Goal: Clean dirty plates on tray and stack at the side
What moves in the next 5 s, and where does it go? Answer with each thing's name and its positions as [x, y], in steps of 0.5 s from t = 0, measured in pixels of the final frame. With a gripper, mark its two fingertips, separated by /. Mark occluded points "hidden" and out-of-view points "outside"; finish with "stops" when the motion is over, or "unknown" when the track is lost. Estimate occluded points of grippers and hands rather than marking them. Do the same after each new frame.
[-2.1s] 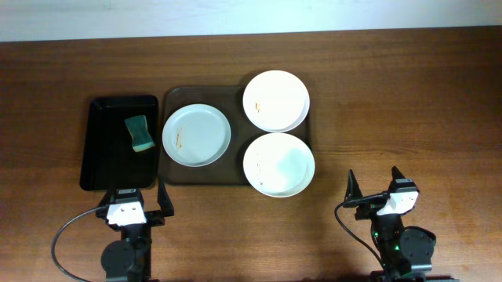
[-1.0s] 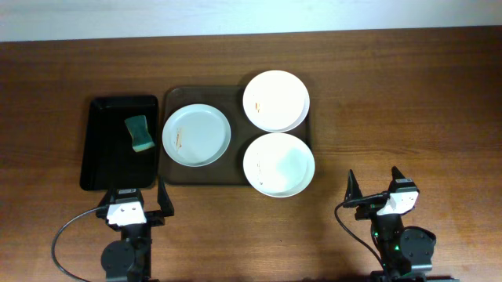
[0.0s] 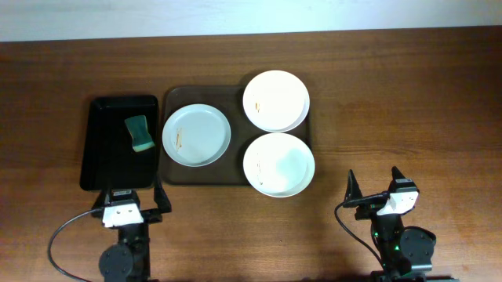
robot's left gripper: [111, 179]/[155, 173] [96, 139]/[146, 136] [124, 120]/[168, 124] [126, 111]/[169, 109] [134, 111]/[173, 108] [121, 111]/[163, 106] [112, 119]/[154, 111] [114, 123]/[155, 115] [84, 120]/[127, 107] [70, 126]/[110, 111] [77, 121]/[115, 106]
robot's right gripper: [351, 171]/[391, 167] [354, 170]/[396, 166] [336, 143]/[374, 132] [318, 133]/[352, 122] [294, 140]/[324, 135] [298, 139]/[333, 143] [300, 137]/[335, 144] [298, 132]/[333, 140] [238, 104]/[268, 108] [224, 127]/[236, 128] [228, 132]/[228, 132]

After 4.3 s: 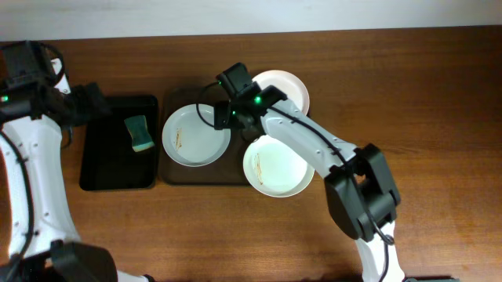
green and yellow sponge: [140, 133] [140, 133] [140, 133] [140, 133] [140, 135] [140, 121] [186, 128] [182, 121] [187, 139] [182, 131] [190, 127]
robot's left gripper: [58, 122]/[101, 105] [75, 122]/[114, 107] [110, 129]/[133, 119] [134, 127]/[146, 122] [138, 131]/[141, 130] [141, 113]/[141, 113] [190, 119]/[190, 119] [185, 112]/[185, 112] [198, 126]/[198, 126] [185, 131]/[185, 131] [185, 112]/[185, 112]
robot's right gripper: [217, 119]/[239, 119] [226, 130]/[233, 131] [230, 131]/[230, 131] stops

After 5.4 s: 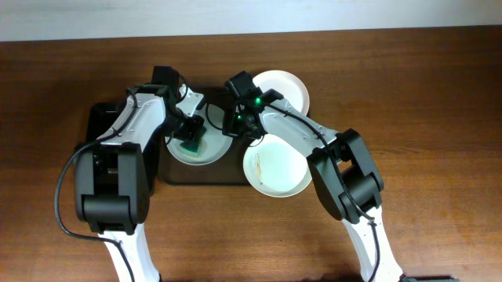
green and yellow sponge: [193, 142] [185, 128] [190, 125] [176, 110] [148, 100] [142, 98] stops
pale blue plate: [199, 134] [198, 135] [198, 129] [198, 131] [216, 95] [225, 85] [227, 89] [230, 104] [362, 110] [369, 124] [371, 129]
robot's left gripper: [198, 136]/[198, 136] [185, 121]/[185, 121] [204, 119]/[204, 119] [179, 111]/[179, 111] [141, 92]/[141, 92] stops
robot's right gripper: [231, 132]/[231, 132] [230, 131]/[230, 132] [231, 131]/[231, 131] [230, 131]/[230, 131] [262, 87]/[262, 87] [254, 77]/[254, 77] [255, 76]/[255, 76] [270, 96]/[270, 96] [393, 123]/[393, 123] [400, 143]/[404, 146] [353, 121]/[375, 132]

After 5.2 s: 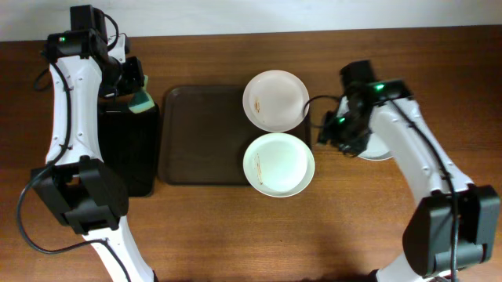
green and yellow sponge: [141, 96] [141, 95] [141, 95] [141, 95] [174, 109] [182, 110] [204, 131] [193, 146] [196, 139] [196, 148] [201, 142]
pale green plate: [278, 164] [278, 164] [277, 164] [216, 140] [216, 146] [215, 145] [215, 141] [213, 146] [214, 141] [215, 147] [216, 141]
robot's left gripper: [140, 88]/[140, 88] [139, 86]/[139, 86] [139, 86]/[139, 86] [140, 86]/[140, 86] [175, 100]/[175, 100] [185, 102]/[185, 102] [208, 123]/[208, 123] [192, 141]/[192, 141] [203, 122]/[203, 122] [202, 152]/[202, 152] [211, 134]/[211, 134]
robot's right gripper: [317, 144]/[336, 150] [305, 166]/[315, 167] [312, 164]/[312, 164] [250, 140]/[250, 140] [239, 145]/[253, 148] [246, 145]/[247, 145] [246, 145]/[247, 145] [245, 146]/[245, 146] [247, 144]/[248, 144] [245, 147]/[246, 147] [249, 143]/[249, 143]

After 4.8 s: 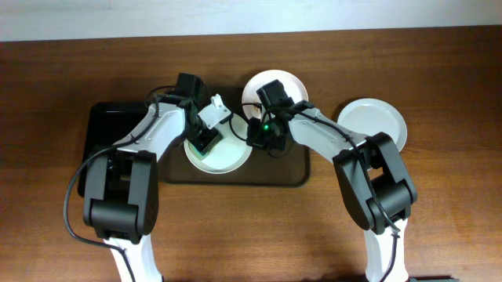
green and yellow sponge: [204, 143] [197, 140] [192, 140] [189, 141] [195, 138] hidden hidden [157, 111] [167, 117] stops
pale green plate: [218, 142] [214, 140] [212, 142] [211, 143] [212, 136] [212, 135] [217, 138] [235, 138] [274, 113] [310, 117] [346, 121]
robot's left gripper: [214, 141]/[214, 141] [200, 127]/[200, 127] [190, 138]/[190, 138] [192, 138]/[192, 138] [197, 141]/[197, 141] [192, 113]/[192, 113] [183, 111]/[183, 111] [154, 103]/[154, 103] [166, 110]/[166, 110] stops
robot's right gripper: [249, 144]/[250, 144] [248, 143]/[248, 144] [243, 147]/[243, 147] [244, 147]/[244, 147] [244, 147]/[244, 147] [242, 142]/[242, 142] [244, 145]/[244, 145] [271, 134]/[272, 134] [290, 110]/[290, 109] [281, 124]/[281, 124] [413, 116]/[414, 116]

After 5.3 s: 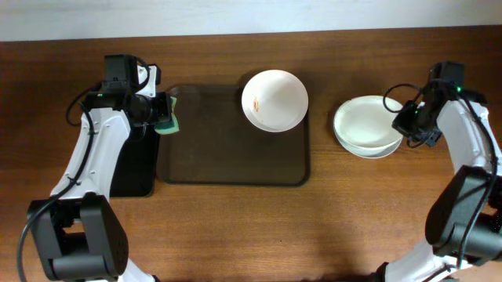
green and yellow sponge: [167, 117] [167, 117] [169, 119] [169, 118] [169, 118] [169, 118] [181, 119] [197, 125] [211, 132] [225, 128] [217, 115]
pinkish white plate: [275, 101] [275, 101] [264, 110] [223, 147] [223, 147] [224, 145] [226, 135] [228, 127] [229, 127] [233, 118] [226, 117]
robot's left gripper: [166, 110]/[166, 110] [166, 110]/[166, 110] [167, 112]/[167, 112] [167, 111]/[167, 111] [167, 111]/[167, 111] [167, 111]/[167, 111] [169, 111]/[169, 111] [219, 119]/[219, 119] [209, 113]/[209, 113] [235, 128]/[235, 128] [207, 107]/[207, 107]
robot's right gripper: [404, 132]/[405, 132] [314, 91]/[323, 96] [289, 121]/[297, 125] [254, 130]/[269, 131] [234, 136]/[244, 130] [252, 128]/[261, 123] [258, 140]/[258, 140] [260, 131]/[260, 131] [259, 131]/[259, 131] [264, 128]/[264, 128] [256, 130]/[256, 130]

